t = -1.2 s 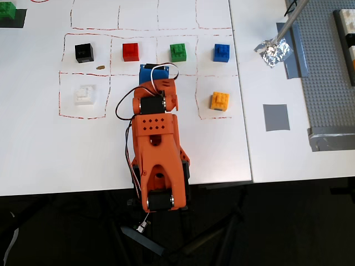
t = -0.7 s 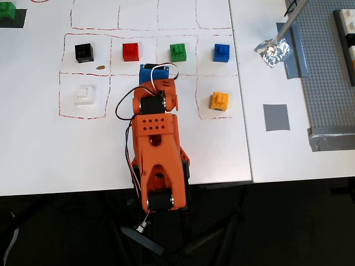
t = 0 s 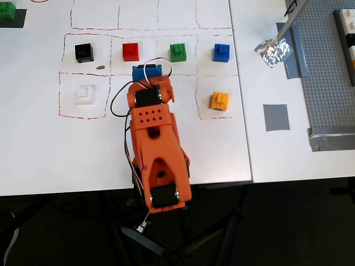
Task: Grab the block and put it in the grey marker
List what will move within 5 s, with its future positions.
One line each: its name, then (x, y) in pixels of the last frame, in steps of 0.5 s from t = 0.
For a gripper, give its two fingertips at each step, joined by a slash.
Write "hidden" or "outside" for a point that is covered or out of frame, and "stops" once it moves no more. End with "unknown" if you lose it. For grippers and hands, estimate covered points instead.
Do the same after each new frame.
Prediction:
gripper: (145, 74)/(145, 74) (125, 65)/(125, 65) (116, 57)/(135, 54) (117, 61)/(149, 55) (120, 62)/(151, 56) (121, 63)/(147, 58) (125, 57)/(144, 53) (124, 56)/(137, 53) (123, 47)/(139, 43) (179, 77)/(195, 73) (230, 96)/(247, 94)

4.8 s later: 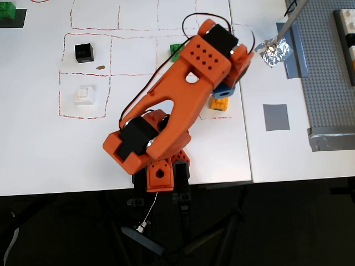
gripper: (211, 90)/(228, 87) (261, 98)/(278, 97) (275, 119)/(291, 119) (270, 122)/(285, 122) (271, 121)/(300, 121) (272, 121)/(300, 120) (219, 65)/(219, 65) (171, 35)/(171, 35) (152, 67)/(152, 67) stops

